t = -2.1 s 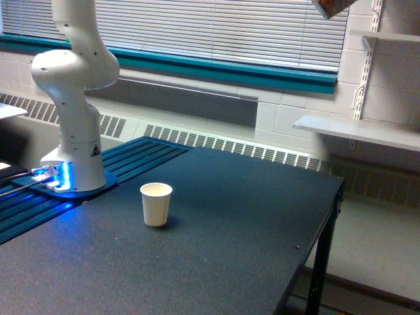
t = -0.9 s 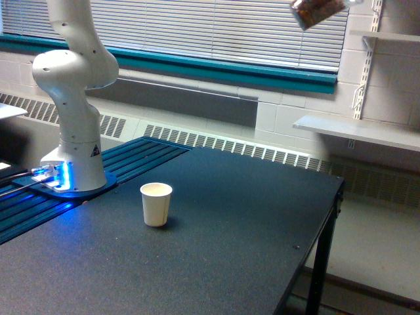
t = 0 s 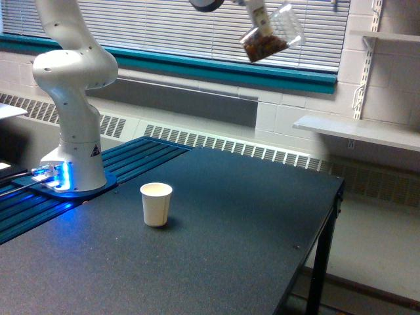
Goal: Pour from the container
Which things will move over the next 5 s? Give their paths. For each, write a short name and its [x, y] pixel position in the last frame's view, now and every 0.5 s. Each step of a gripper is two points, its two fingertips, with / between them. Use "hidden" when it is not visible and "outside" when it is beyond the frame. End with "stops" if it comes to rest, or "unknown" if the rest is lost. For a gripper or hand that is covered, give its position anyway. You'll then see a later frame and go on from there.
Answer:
clear plastic cup with brown pieces: [273, 34] [250, 52] [228, 73] [215, 90] [210, 99] [204, 106] [196, 110] [189, 113] [181, 114] [177, 113] [177, 113]
gripper: [272, 36]/[272, 38] [249, 54]/[250, 55] [227, 75]/[228, 76] [211, 96]/[212, 96] [207, 104]/[209, 104] [201, 111]/[203, 111] [195, 112]/[196, 112] [186, 117]/[188, 117] [179, 117]/[181, 117] [175, 117]/[177, 117] [173, 117]/[175, 117]

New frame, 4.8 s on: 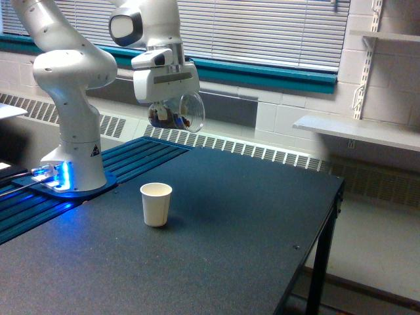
clear plastic cup with brown pieces: [177, 113] [177, 114] [175, 116] [173, 116] [171, 116] [169, 116] [169, 116] [170, 118] [170, 118] [168, 120] [165, 123]
gripper: [174, 117]/[176, 116] [173, 118]/[175, 118] [172, 120]/[174, 120] [169, 120]/[172, 119] [167, 118]/[169, 118] [165, 119]/[168, 118] [165, 119]/[167, 119] [164, 120]/[167, 120] [166, 121]/[169, 121] [164, 123]/[167, 122] [161, 125]/[164, 124]

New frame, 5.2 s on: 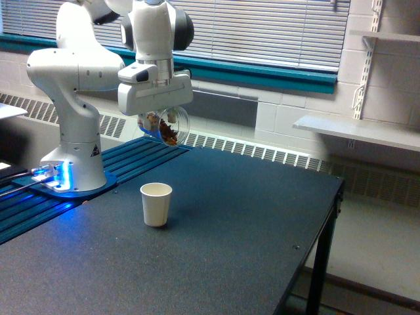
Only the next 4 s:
clear plastic cup with brown pieces: [164, 124] [156, 125] [153, 129] [150, 139] [148, 143] [146, 144] [144, 147] [141, 150] [139, 153]
gripper: [160, 126]/[162, 125] [152, 126]/[154, 126] [145, 127]/[148, 127] [145, 140]/[148, 139] [140, 144]/[143, 144] [140, 145]/[142, 144] [137, 145]/[140, 144] [134, 148]/[137, 147] [132, 151]/[134, 150]

